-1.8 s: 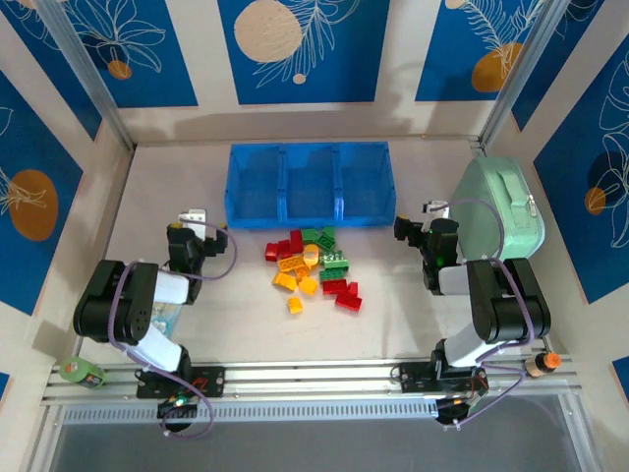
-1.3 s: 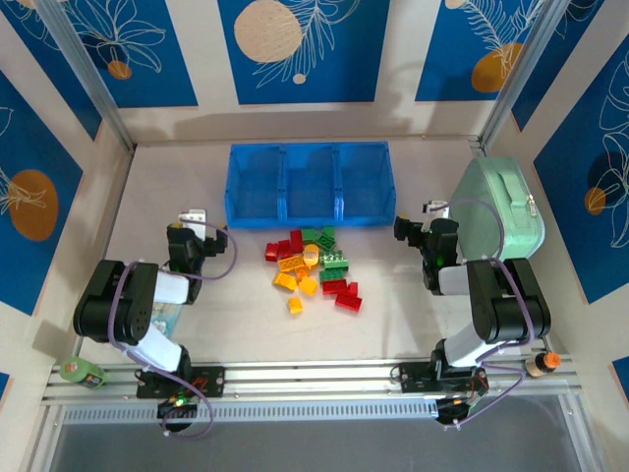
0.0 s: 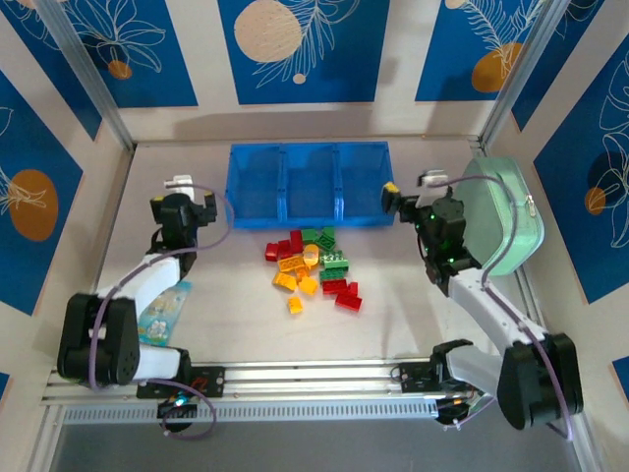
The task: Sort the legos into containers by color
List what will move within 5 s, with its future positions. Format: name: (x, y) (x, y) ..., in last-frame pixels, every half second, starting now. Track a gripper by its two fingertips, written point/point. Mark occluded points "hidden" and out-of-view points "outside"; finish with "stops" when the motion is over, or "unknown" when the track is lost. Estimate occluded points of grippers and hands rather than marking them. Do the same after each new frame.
red square lego brick: (272, 252) (272, 252) (272, 252) hidden hidden hidden hidden hidden (229, 239) (180, 275) (174, 272)
robot's left gripper: (167, 199)/(204, 196) (203, 198)/(240, 198) (245, 247)/(272, 249) (259, 250)/(282, 251) (263, 251)/(281, 253) (263, 254)/(277, 256) (266, 252)/(274, 253) (263, 248)/(269, 249) (260, 242)/(266, 243) (236, 200)/(252, 198) (177, 247)/(206, 232)
robot's right gripper: (394, 186)/(431, 184) (391, 209)/(419, 223) (361, 233)/(391, 239) (352, 245)/(381, 248) (350, 244)/(378, 247) (351, 243)/(378, 246) (353, 243)/(379, 246) (352, 245)/(379, 247) (353, 247)/(379, 250) (354, 250)/(381, 252) (347, 257)/(375, 258)

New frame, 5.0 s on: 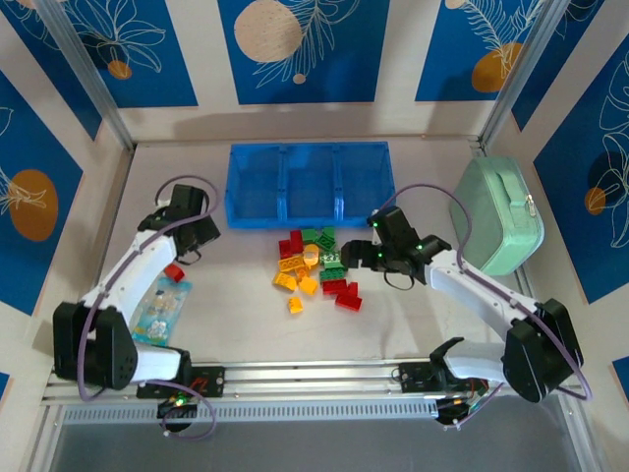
red square lego brick: (174, 272) (179, 275) hidden hidden hidden hidden hidden hidden hidden (267, 197) (267, 197)
robot's left gripper: (178, 247)/(206, 232) (162, 278)/(188, 258) (169, 282)/(189, 266) (177, 277)/(192, 265) (179, 266)/(188, 259) (182, 264)/(190, 259) (233, 198)/(242, 195) (259, 191)/(268, 190) (258, 191)/(269, 189) (248, 187)/(267, 186) (230, 213)/(251, 210)
robot's right gripper: (347, 257)/(375, 258) (330, 260)/(357, 259) (331, 263)/(359, 262) (333, 262)/(360, 262) (335, 261)/(362, 260) (339, 264)/(364, 264) (347, 260)/(372, 262) (354, 262)/(379, 264) (354, 263)/(379, 266) (349, 265)/(375, 267) (335, 269)/(363, 267)

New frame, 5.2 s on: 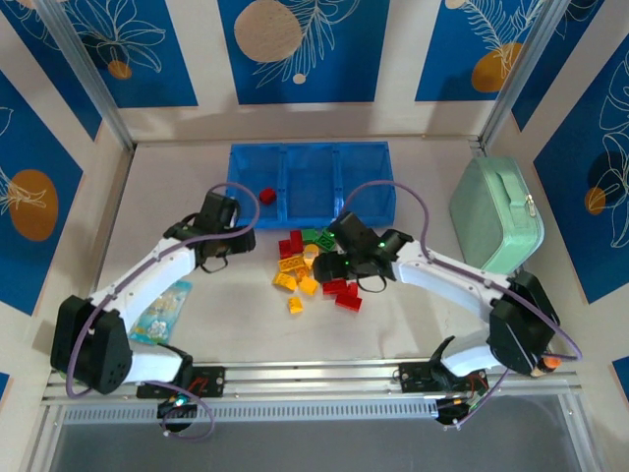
yellow square lego brick: (308, 285) (308, 285) (308, 285) hidden hidden hidden (365, 200) stops
robot's left gripper: (229, 241)/(248, 238) (225, 262)/(244, 258) (223, 265)/(242, 261) (223, 266)/(242, 261) (224, 265)/(242, 261) (233, 272)/(252, 270) (246, 290)/(265, 289) (266, 283)/(285, 285) (267, 265)/(288, 266) (258, 274)/(278, 273) (256, 274)/(276, 273)
robot's right gripper: (322, 271)/(349, 267) (303, 285)/(323, 272) (303, 290)/(319, 276) (304, 292)/(313, 284) (319, 233)/(328, 228) (365, 195)/(375, 195) (360, 195)/(378, 194) (345, 198)/(368, 194) (328, 262)/(360, 255) (327, 266)/(356, 260) (326, 266)/(352, 262)

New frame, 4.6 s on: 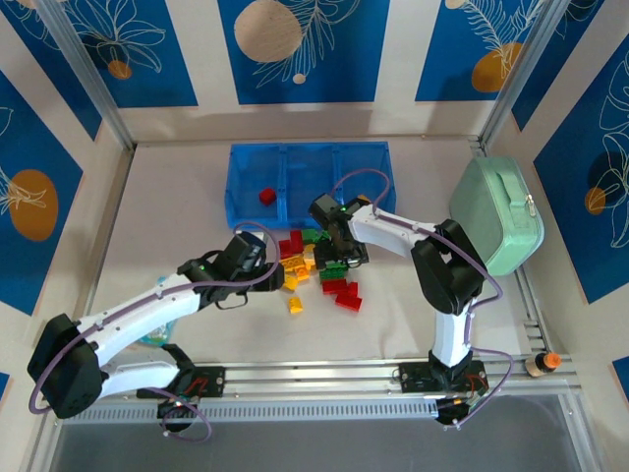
long green lego brick: (336, 265) hidden hidden hidden (310, 203) stops
robot's left gripper: (258, 274)/(278, 274) (255, 274)/(276, 274) (247, 274)/(268, 274) (233, 281)/(254, 281) (235, 284)/(255, 284) (254, 278)/(275, 280) (295, 275)/(316, 279) (315, 287)/(335, 292) (321, 291)/(341, 296) (334, 303)/(356, 310) (341, 300)/(366, 308)
robot's right gripper: (327, 265)/(355, 260) (327, 266)/(350, 263) (320, 252)/(340, 248) (304, 186)/(323, 184) (301, 194)/(327, 191) (309, 186)/(340, 182) (353, 238)/(384, 238) (369, 245)/(399, 250) (370, 248)/(400, 254) (374, 246)/(407, 254) (380, 245)/(413, 255)

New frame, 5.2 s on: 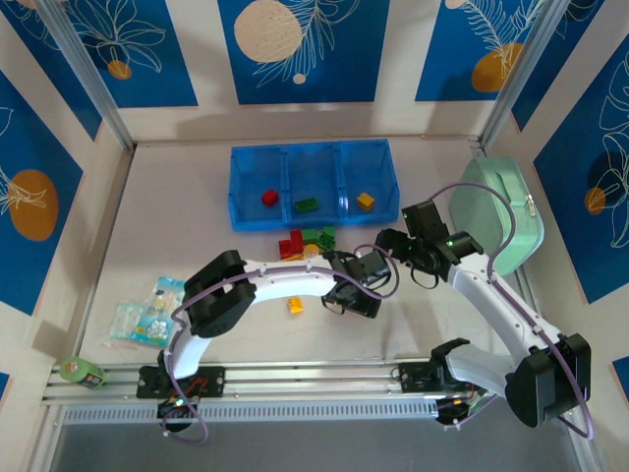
robot's left gripper: (343, 300)/(369, 310) (342, 303)/(364, 312) (331, 276)/(354, 284) (249, 211)/(272, 209) (245, 201)/(270, 197) (237, 195)/(265, 190) (224, 243)/(251, 238) (223, 254)/(250, 248) (227, 251)/(252, 245) (219, 268)/(244, 262) (223, 278)/(248, 274)
robot's right gripper: (383, 247)/(416, 257) (386, 249)/(418, 260) (385, 249)/(417, 259) (373, 255)/(404, 263) (361, 260)/(392, 265) (355, 265)/(387, 268) (349, 284)/(369, 283) (352, 289)/(361, 289) (317, 227)/(325, 226) (263, 184)/(271, 184) (253, 182)/(277, 181)

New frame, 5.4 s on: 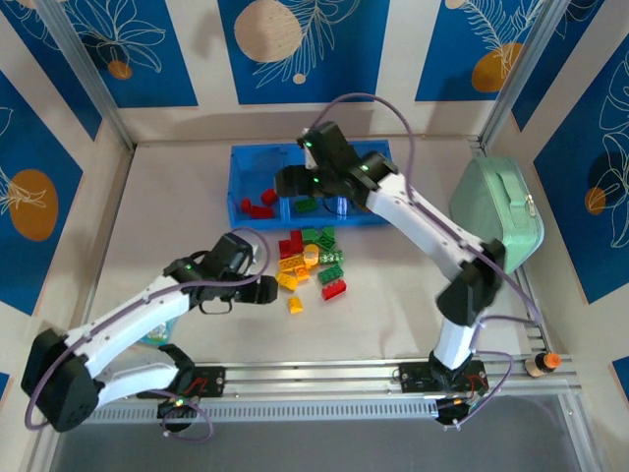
long yellow lego brick: (285, 281) hidden hidden hidden hidden hidden hidden (365, 208) stops
robot's left gripper: (246, 289)/(272, 291) (267, 279)/(293, 287) (271, 279)/(295, 289) (276, 281)/(294, 289) (303, 242)/(321, 249) (348, 195)/(364, 200) (349, 182)/(371, 186) (346, 164)/(371, 172) (287, 231)/(314, 241) (251, 262)/(280, 268) (243, 264)/(273, 268)
robot's right gripper: (284, 185)/(311, 183) (347, 241)/(374, 243) (363, 242)/(388, 248) (366, 240)/(391, 247) (385, 253)/(409, 263) (384, 267)/(407, 277) (381, 269)/(404, 279) (370, 273)/(396, 280) (332, 281)/(361, 274) (320, 295)/(351, 282) (326, 299)/(347, 287)

